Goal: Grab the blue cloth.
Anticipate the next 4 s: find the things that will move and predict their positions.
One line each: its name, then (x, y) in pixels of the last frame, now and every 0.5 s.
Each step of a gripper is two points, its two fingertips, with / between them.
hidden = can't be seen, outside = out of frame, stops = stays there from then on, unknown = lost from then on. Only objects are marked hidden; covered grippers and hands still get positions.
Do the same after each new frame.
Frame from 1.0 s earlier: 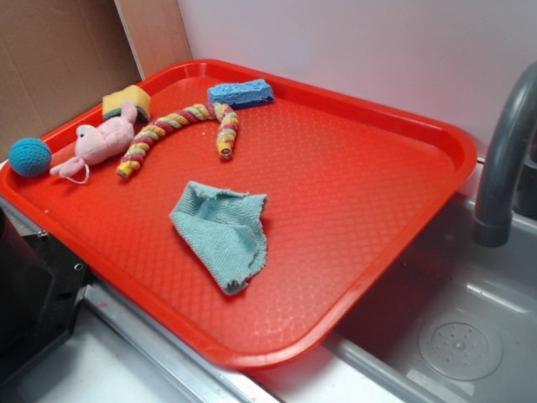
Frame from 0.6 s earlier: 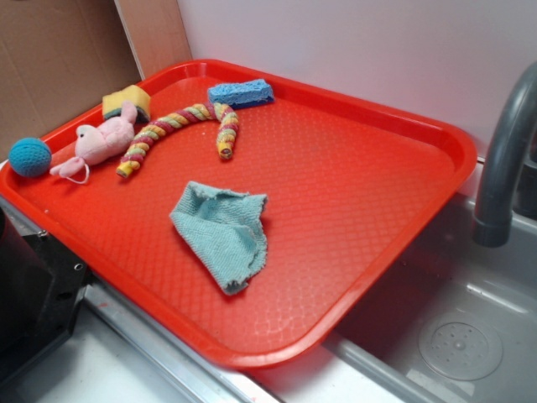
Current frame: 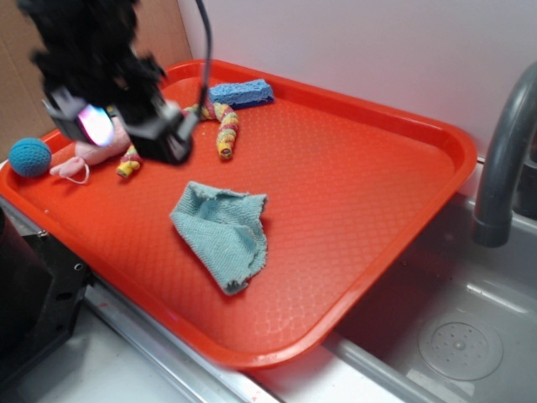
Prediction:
light blue cloth: (222, 235) (222, 235) (223, 236) (229, 236) (229, 236) (229, 236) (232, 236) (237, 230) (242, 220)
robot's right gripper: (110, 145)/(171, 156) (188, 207)/(235, 226) (202, 217)/(228, 233) (206, 208)/(216, 216) (99, 86)/(108, 92) (155, 95)/(159, 117) (234, 177)/(215, 220) (252, 201)/(240, 229) (248, 205)/(243, 220)

